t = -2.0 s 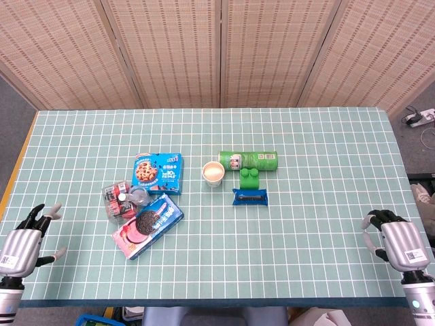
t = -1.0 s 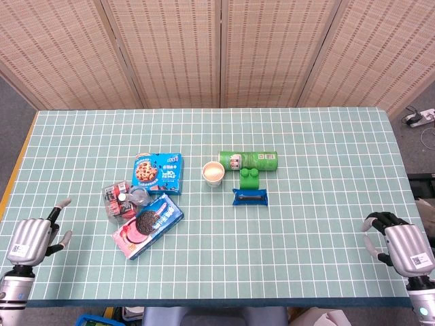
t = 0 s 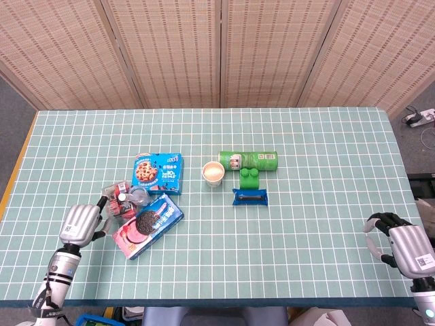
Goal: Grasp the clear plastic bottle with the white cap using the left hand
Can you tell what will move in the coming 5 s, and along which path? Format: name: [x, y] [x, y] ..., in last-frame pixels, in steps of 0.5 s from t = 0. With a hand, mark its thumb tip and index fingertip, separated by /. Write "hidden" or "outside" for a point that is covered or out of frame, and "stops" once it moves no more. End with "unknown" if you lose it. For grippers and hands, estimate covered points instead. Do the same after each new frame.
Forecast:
clear plastic tube with white cap: [133, 198] [136, 198] [140, 197] [140, 196] [140, 196] [141, 196] [141, 197] [141, 197] [140, 197] stops
left robot hand: [110, 219]/[113, 190] [124, 220]/[126, 190] [132, 218]/[137, 186] [141, 215]/[145, 181] [143, 205]/[144, 179] [148, 200]/[146, 184] [150, 199]/[147, 189] [150, 198]/[147, 190] [148, 193]/[145, 190] stops

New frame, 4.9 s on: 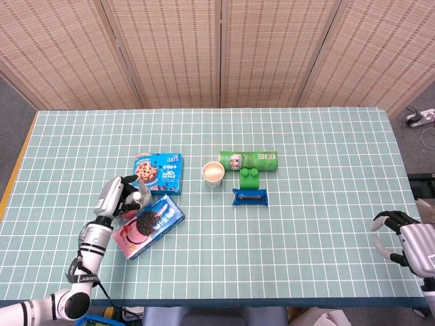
clear plastic tube with white cap: [140, 198] [128, 197] [111, 199] [106, 199] [98, 196] [90, 194] [90, 192] [78, 192] [94, 192] [107, 189] [115, 187]
left robot hand: [150, 194]/[145, 192] [135, 192]/[131, 189] [117, 195]/[112, 193] [109, 193]/[105, 192] [100, 189]/[96, 189] [94, 188]/[90, 187] [91, 185]/[87, 186] [85, 185]/[80, 185] [95, 184]/[91, 184] [110, 182]/[106, 181] [119, 180]/[115, 180]

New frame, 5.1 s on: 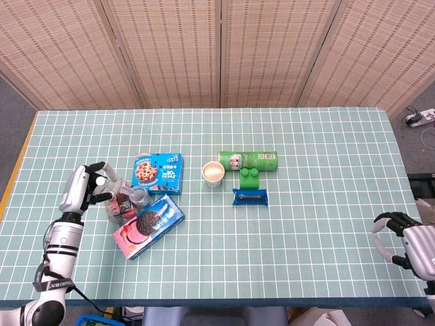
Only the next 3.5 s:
clear plastic tube with white cap: [116, 187] [118, 187] [120, 188] [124, 189] [129, 190] [130, 192] [132, 197] [132, 198]
left robot hand: [121, 179]/[116, 180] [122, 180]/[118, 180] [125, 182]/[120, 182] [130, 183]/[126, 183] [136, 186]/[131, 186] [136, 188]/[133, 187] [137, 195]/[131, 177] [129, 203]/[121, 177]

